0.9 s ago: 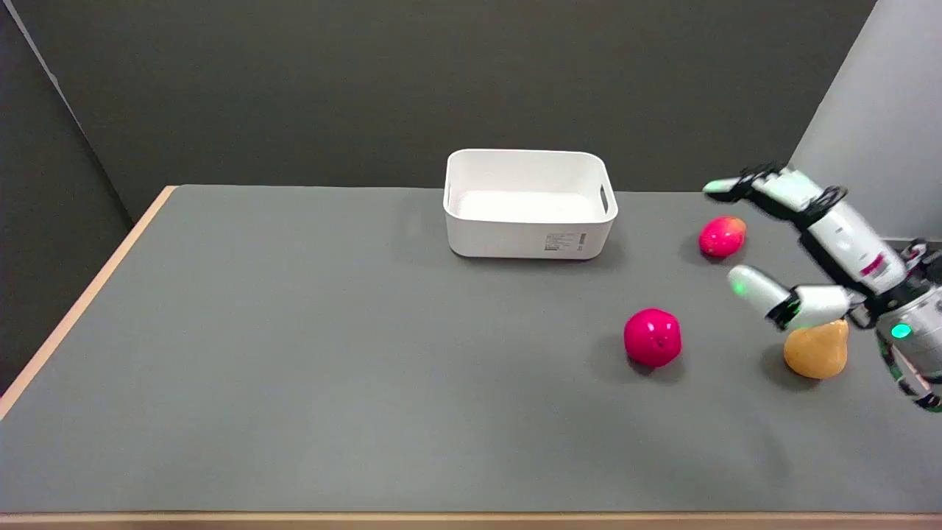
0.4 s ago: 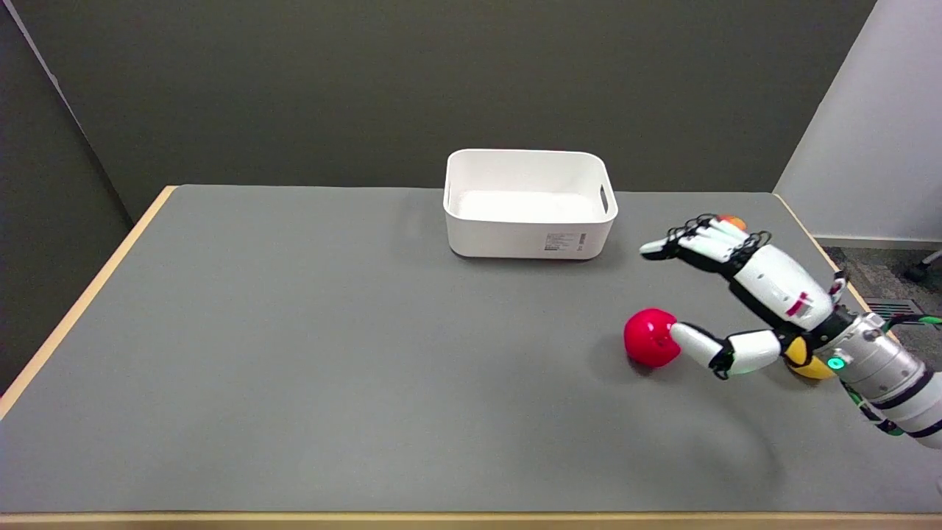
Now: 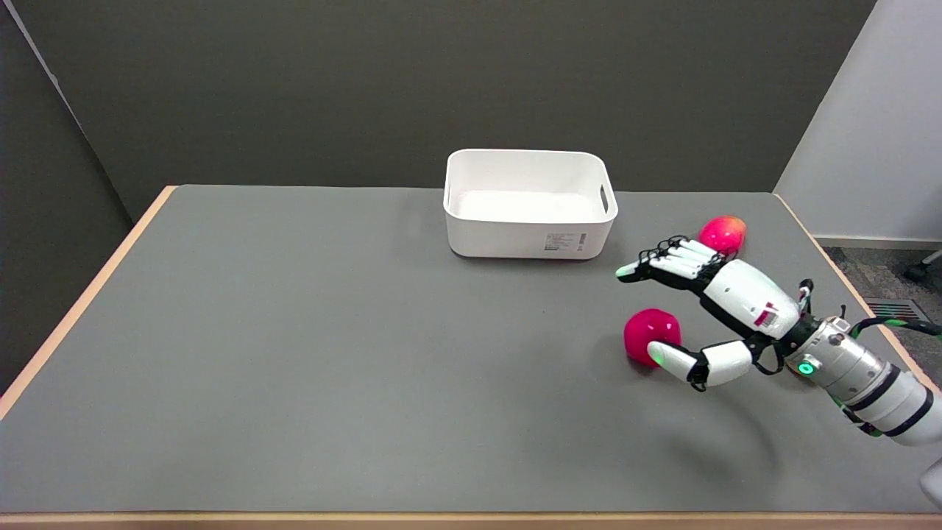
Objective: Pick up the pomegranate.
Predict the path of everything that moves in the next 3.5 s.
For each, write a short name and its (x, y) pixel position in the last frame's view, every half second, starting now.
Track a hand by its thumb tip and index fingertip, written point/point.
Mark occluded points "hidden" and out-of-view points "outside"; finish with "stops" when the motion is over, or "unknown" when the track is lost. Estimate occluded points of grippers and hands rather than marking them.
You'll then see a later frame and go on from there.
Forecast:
red pomegranate: (652, 337) (652, 337) (652, 337) (652, 337) (652, 337) (651, 341) (648, 340) (653, 282)
white robot hand: (651, 347)/(618, 274) (642, 359)/(609, 292) (642, 362)/(612, 299) (647, 363)/(620, 301) (652, 367)/(622, 305) (649, 373)/(625, 313) (641, 379)/(636, 309) (641, 323)/(647, 249)

